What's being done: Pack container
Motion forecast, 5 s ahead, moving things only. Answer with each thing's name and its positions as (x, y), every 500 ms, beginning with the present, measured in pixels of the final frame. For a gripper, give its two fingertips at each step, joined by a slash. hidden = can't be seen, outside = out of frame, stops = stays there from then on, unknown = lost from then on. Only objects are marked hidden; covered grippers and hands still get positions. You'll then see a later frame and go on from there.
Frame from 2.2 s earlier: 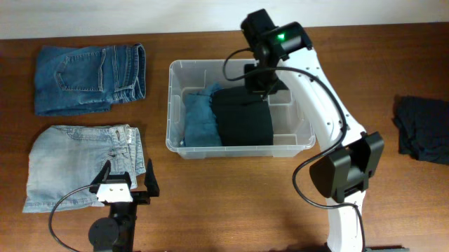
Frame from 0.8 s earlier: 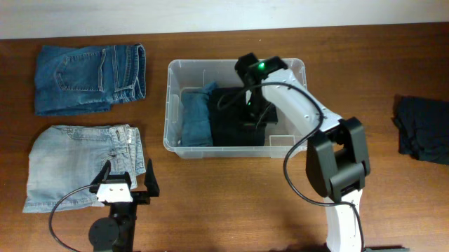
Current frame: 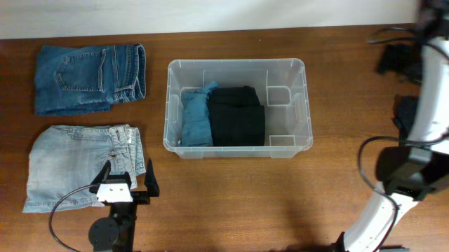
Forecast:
dark charcoal garment: (424, 130) (424, 130) (424, 130) (424, 130) (423, 129) (422, 128) (420, 126) (396, 77) (333, 63) (276, 79) (265, 95)
robot's right gripper: (389, 74)/(430, 86) (408, 94)/(444, 107) (416, 115)/(447, 126) (415, 123)/(441, 133) (407, 133)/(432, 142) (415, 137)/(428, 140) (411, 127)/(411, 128) (409, 50)/(410, 51) (322, 29)/(322, 29) (265, 54)/(265, 54) (259, 71)/(259, 71)

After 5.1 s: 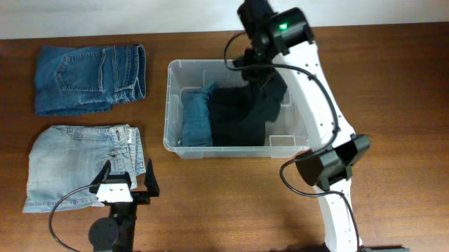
dark charcoal garment: (263, 98) (267, 115) stops
robot's right gripper: (260, 80)/(260, 80) (265, 99)/(265, 99) (262, 98)/(282, 99) (259, 95)/(279, 95) (245, 93)/(250, 93) (250, 117)/(252, 117) (248, 81)/(258, 80) (257, 118)/(262, 118) (260, 118)/(260, 118) (252, 93)/(254, 93) (251, 112)/(252, 112)

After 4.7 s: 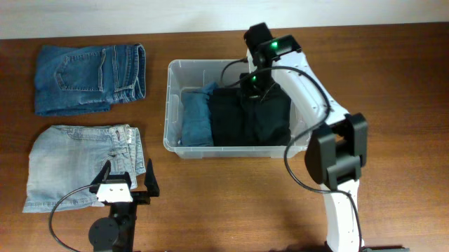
robot's left gripper: (110, 162)/(148, 161) (110, 162)/(148, 161) (110, 162)/(148, 161) (110, 162)/(148, 161) (110, 162)/(148, 161) (110, 162)/(148, 161) (110, 162)/(148, 161) (110, 162)/(148, 161) (110, 162)/(148, 161) (105, 152)/(148, 156) (65, 114)/(113, 108)
robot's right gripper: (251, 101)/(253, 101) (251, 112)/(253, 111) (257, 103)/(261, 103) (256, 129)/(260, 129) (246, 103)/(276, 101) (316, 84)/(357, 89) (370, 118)/(409, 137) (383, 134)/(418, 156) stops

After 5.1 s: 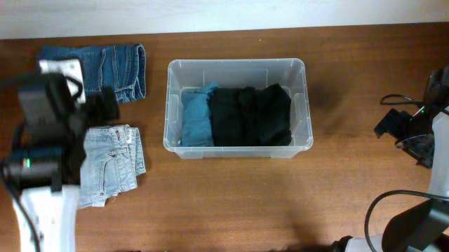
folded light blue jeans: (84, 167) (84, 167) (84, 167) (84, 167) (84, 167) (84, 167) (84, 167) (86, 167) (88, 167) (91, 160) (60, 138)
robot's left gripper: (58, 98)/(106, 92) (12, 119)/(56, 112) (15, 162)/(49, 152) (25, 175)/(52, 162) (15, 181)/(44, 167) (27, 185)/(53, 170) (35, 179)/(56, 165) (45, 179)/(59, 168) (51, 177)/(51, 176) (52, 165)/(53, 165) (26, 132)/(26, 132)

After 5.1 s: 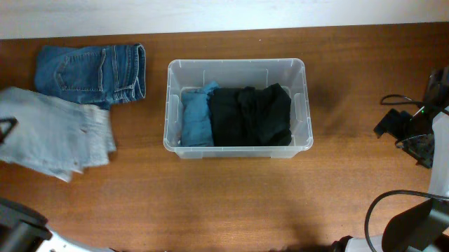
folded light blue jeans: (53, 133) (72, 87) (173, 98) (210, 93) (247, 88) (273, 87) (256, 102) (240, 104) (236, 104) stops
robot's left gripper: (14, 120)/(14, 120) (41, 59)/(41, 60) (157, 63)/(157, 64) (253, 48)/(253, 48) (289, 37)/(289, 37) (283, 53)/(284, 53) (258, 76)/(265, 79) (203, 87)/(231, 91) (174, 90)/(204, 90) (179, 85)/(209, 88) (187, 92)/(216, 96)

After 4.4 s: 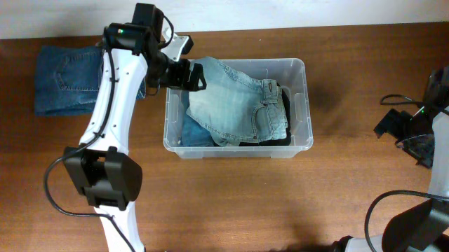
rolled teal garment: (197, 116) (197, 117) (197, 117) (197, 121) (197, 127) stops
folded light blue jeans: (236, 104) (236, 105) (236, 106) (236, 109) (238, 113) (232, 117) (212, 125) stops
robot's left gripper: (176, 84)/(206, 87) (187, 91)/(216, 95) (193, 104)/(216, 106) (205, 125)/(205, 125) (211, 126)/(211, 126) (208, 123)/(208, 122) (180, 125)/(214, 125) (141, 126)/(177, 122) (165, 127)/(198, 124) (175, 116)/(205, 114) (189, 121)/(190, 121)

